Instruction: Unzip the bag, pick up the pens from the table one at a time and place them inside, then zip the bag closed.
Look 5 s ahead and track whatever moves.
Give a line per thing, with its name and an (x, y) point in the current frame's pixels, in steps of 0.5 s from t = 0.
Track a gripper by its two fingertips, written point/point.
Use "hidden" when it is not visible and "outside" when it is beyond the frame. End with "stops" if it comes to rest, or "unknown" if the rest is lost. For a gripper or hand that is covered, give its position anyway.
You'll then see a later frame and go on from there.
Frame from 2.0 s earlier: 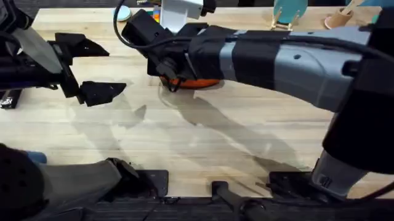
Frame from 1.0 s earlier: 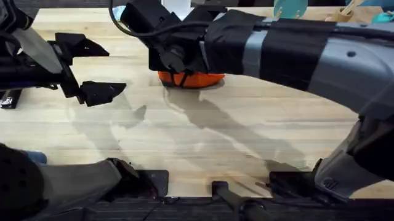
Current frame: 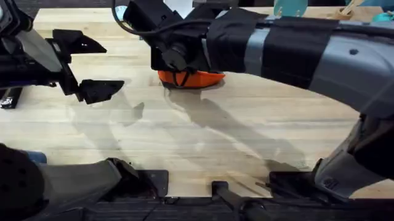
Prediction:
robot's left gripper: (107, 51)/(123, 79) (106, 48)/(122, 76) (122, 48)/(134, 76) (149, 55)/(155, 80) (170, 50)/(174, 72) (173, 61)/(173, 62) stops
robot's right gripper: (170, 59)/(170, 59) (171, 59)/(171, 59) (171, 59)/(171, 59) (172, 60)/(172, 60) (172, 60)/(172, 60) (173, 59)/(173, 59) (173, 59)/(173, 59) (175, 59)/(175, 59) (189, 58)/(190, 58) (194, 56)/(194, 56) (203, 53)/(203, 53)

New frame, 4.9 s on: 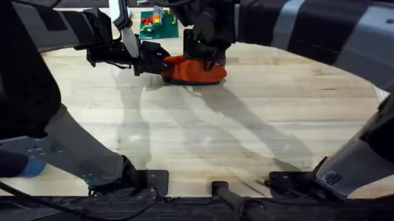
robot's left gripper: (173, 61)/(173, 61) (174, 61)/(174, 61) (174, 61)/(174, 61) (176, 60)/(176, 61) (176, 60)/(176, 60) (176, 60)/(176, 60) (176, 61)/(176, 61) (174, 61)/(174, 61) (174, 59)/(175, 63) (171, 52)/(177, 74) (164, 54)/(169, 73)
robot's right gripper: (201, 54)/(201, 54) (211, 53)/(212, 53) (228, 49)/(228, 49) (238, 53)/(238, 53) (243, 62)/(243, 62) (240, 71)/(240, 71) (244, 77)/(245, 78) (241, 70)/(263, 83) (243, 62)/(266, 77) (244, 59)/(267, 74) (245, 60)/(269, 73)

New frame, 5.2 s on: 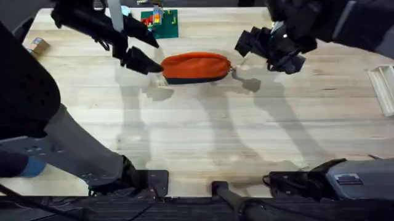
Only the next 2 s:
robot's left gripper: (159, 46)/(163, 65) (144, 35)/(158, 45) (140, 40)/(159, 40) (119, 21)/(148, 23) (106, 22)/(144, 27)
robot's right gripper: (246, 54)/(273, 67) (243, 47)/(274, 54) (243, 46)/(274, 53) (253, 36)/(288, 41) (263, 47)/(300, 50)

